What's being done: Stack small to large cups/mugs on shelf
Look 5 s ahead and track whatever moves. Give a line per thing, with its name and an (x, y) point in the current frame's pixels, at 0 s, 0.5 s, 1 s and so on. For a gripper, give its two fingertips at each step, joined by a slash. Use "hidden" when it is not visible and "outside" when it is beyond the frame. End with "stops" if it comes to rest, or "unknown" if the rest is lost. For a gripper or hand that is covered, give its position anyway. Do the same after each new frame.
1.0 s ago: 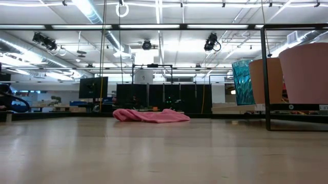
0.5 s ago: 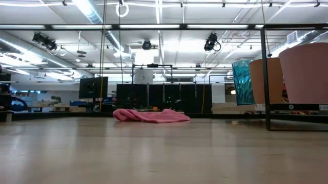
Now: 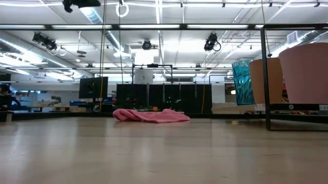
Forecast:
robot's left gripper: (100, 3)/(100, 3) (97, 3)/(97, 3) outside outside outside outside (60, 9)/(61, 8) (72, 39)/(73, 39) (76, 57)/(76, 56) (76, 63)/(77, 63) (76, 66)/(77, 65)
robot's right gripper: outside outside outside outside outside outside outside (268, 38)/(271, 42) (263, 58)/(267, 61) (265, 66)/(270, 68) (267, 66)/(271, 68)

